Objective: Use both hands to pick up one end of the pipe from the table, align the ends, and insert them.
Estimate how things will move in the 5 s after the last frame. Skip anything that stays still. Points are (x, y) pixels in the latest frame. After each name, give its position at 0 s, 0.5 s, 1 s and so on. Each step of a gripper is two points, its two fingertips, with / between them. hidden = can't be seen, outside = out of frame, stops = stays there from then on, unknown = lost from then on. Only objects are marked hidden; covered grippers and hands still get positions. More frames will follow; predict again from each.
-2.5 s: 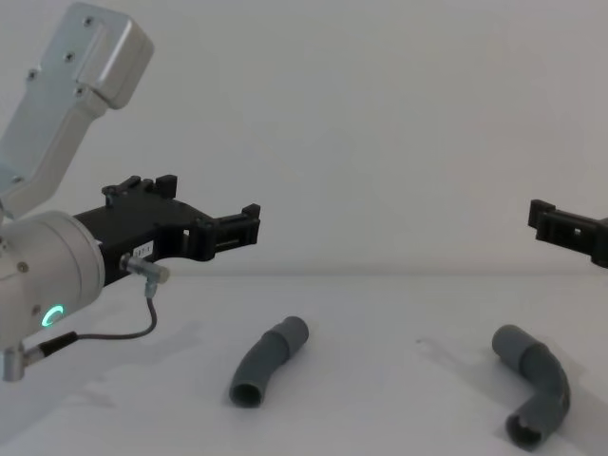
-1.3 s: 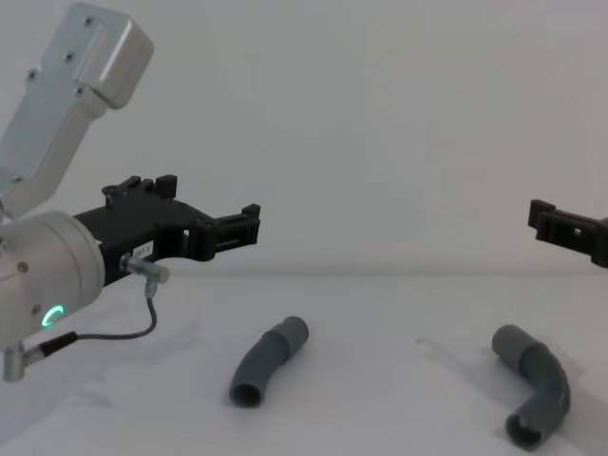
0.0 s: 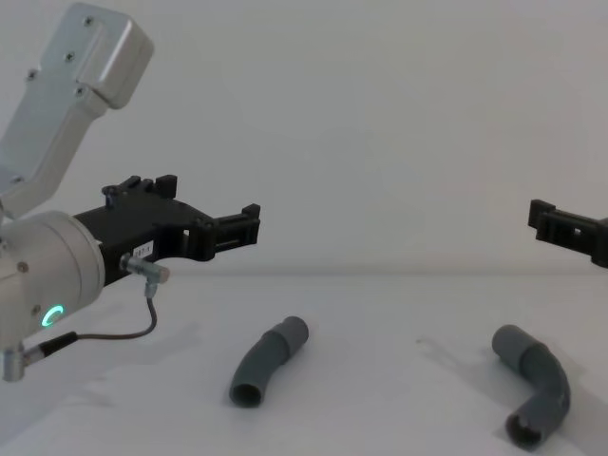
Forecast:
left gripper: (252, 216)/(167, 185) (252, 216)/(167, 185) (252, 216)/(167, 185) (252, 216)/(167, 185) (252, 218)/(168, 188) (257, 243)/(176, 212) (269, 282)/(193, 245) (278, 305)/(206, 266) (285, 318)/(213, 280) (294, 334)/(225, 296) (303, 348)/(237, 309)

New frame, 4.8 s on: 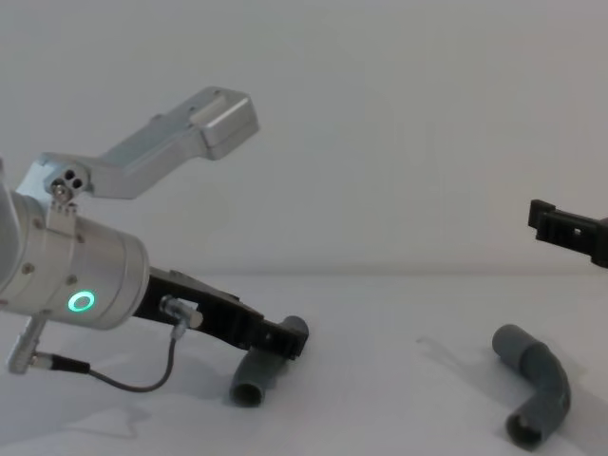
left gripper: (299, 345)/(233, 306) (309, 352)/(242, 313) (314, 359)/(250, 321) (309, 359)/(260, 329) (297, 354)/(276, 341) stops
right gripper: (539, 213)/(606, 195) (539, 213)/(606, 195) (539, 213)/(606, 195) (539, 213)/(606, 195) (539, 213)/(606, 195) (538, 220)/(606, 201) (531, 247)/(606, 227) (513, 286)/(600, 265) (509, 321)/(599, 303) (509, 340)/(588, 327) (504, 347)/(575, 338)

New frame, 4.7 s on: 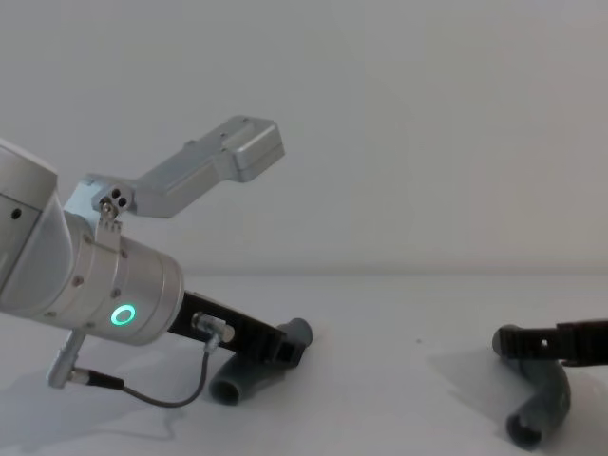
gray hose with socket end: (541, 383) (541, 383) (541, 383) (541, 383) (541, 383) (541, 383) (551, 381) (550, 370) (548, 359) (547, 338) (546, 314)
right gripper: (507, 343)/(579, 333) (503, 350)/(571, 341) (500, 357)/(566, 347) (500, 365)/(566, 354) (504, 369)/(565, 359) (511, 371)/(563, 361) (532, 371)/(552, 361) (529, 361)/(549, 350) (526, 350)/(547, 339) (522, 329)/(545, 317) (518, 307)/(544, 291)

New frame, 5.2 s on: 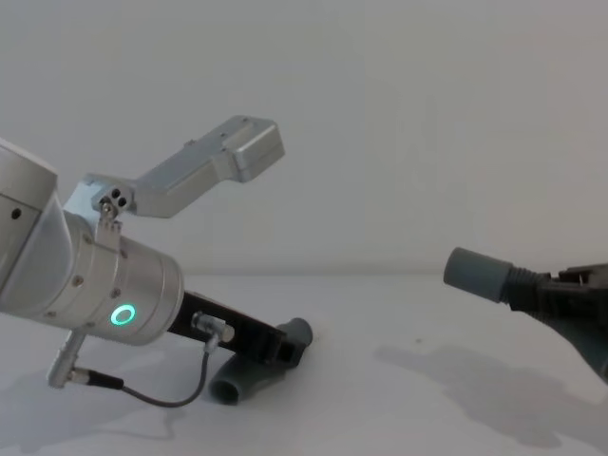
gray hose with white connector: (264, 360) (264, 360) (264, 360) (268, 340) (273, 299) (274, 264) (281, 256) (295, 270) (310, 286) (330, 293) (354, 292)
gray hose with socket end: (545, 304) (571, 309) (598, 314) (606, 317) stops
left gripper: (296, 354)/(277, 342) (296, 354)/(277, 342) (296, 354)/(277, 342) (302, 338)/(280, 321) (308, 301)/(286, 279) (311, 271)/(291, 243) (315, 267)/(302, 234) (326, 285)/(319, 248) (339, 304)/(333, 265) (358, 310)/(354, 272) (381, 310)/(377, 271)
right gripper: (517, 297)/(543, 280) (555, 307)/(570, 283) (593, 317)/(597, 287) (606, 322)/(606, 289) (606, 324)/(606, 290) (606, 324)/(606, 291) outside outside outside outside outside

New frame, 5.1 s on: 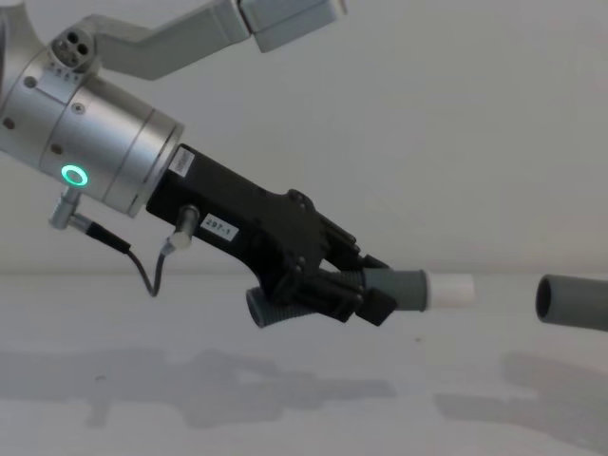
gray hose with white connector: (359, 292) (378, 290) (395, 287) (408, 284) (419, 283) (420, 284) (416, 286) (411, 286) (407, 285) (408, 287) (410, 289)
left gripper: (386, 310)/(382, 271) (404, 308)/(401, 269) (420, 305)/(418, 265) (432, 302)/(430, 262) (442, 301)/(440, 261) (443, 301)/(441, 261) (439, 304)/(436, 263) (433, 304)/(431, 265) (429, 303)/(426, 264) (430, 305)/(427, 266) (432, 308)/(429, 269)

